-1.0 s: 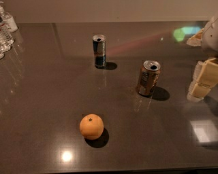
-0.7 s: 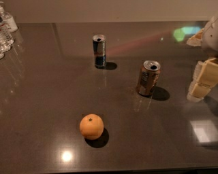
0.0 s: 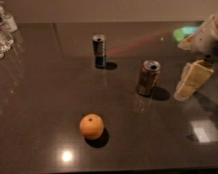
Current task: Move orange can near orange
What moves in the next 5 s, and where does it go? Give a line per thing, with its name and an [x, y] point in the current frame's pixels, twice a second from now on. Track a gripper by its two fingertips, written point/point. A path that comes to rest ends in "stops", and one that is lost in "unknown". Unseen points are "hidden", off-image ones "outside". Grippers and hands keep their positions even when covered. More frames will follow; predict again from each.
orange soda can: [149, 78] [149, 78] [149, 78] [149, 78] [147, 80] [143, 82] [139, 85] [131, 93] [123, 104] [121, 111] [121, 114]
robot gripper: [178, 98]/[178, 46] [167, 97]/[169, 49] [155, 97]/[160, 53] [145, 95]/[151, 57] [142, 90]/[146, 64] [139, 86]/[142, 68] [135, 89]/[137, 67] [129, 99]/[126, 75] [121, 112]/[116, 86] [119, 120]/[113, 94] [119, 124]/[112, 97]

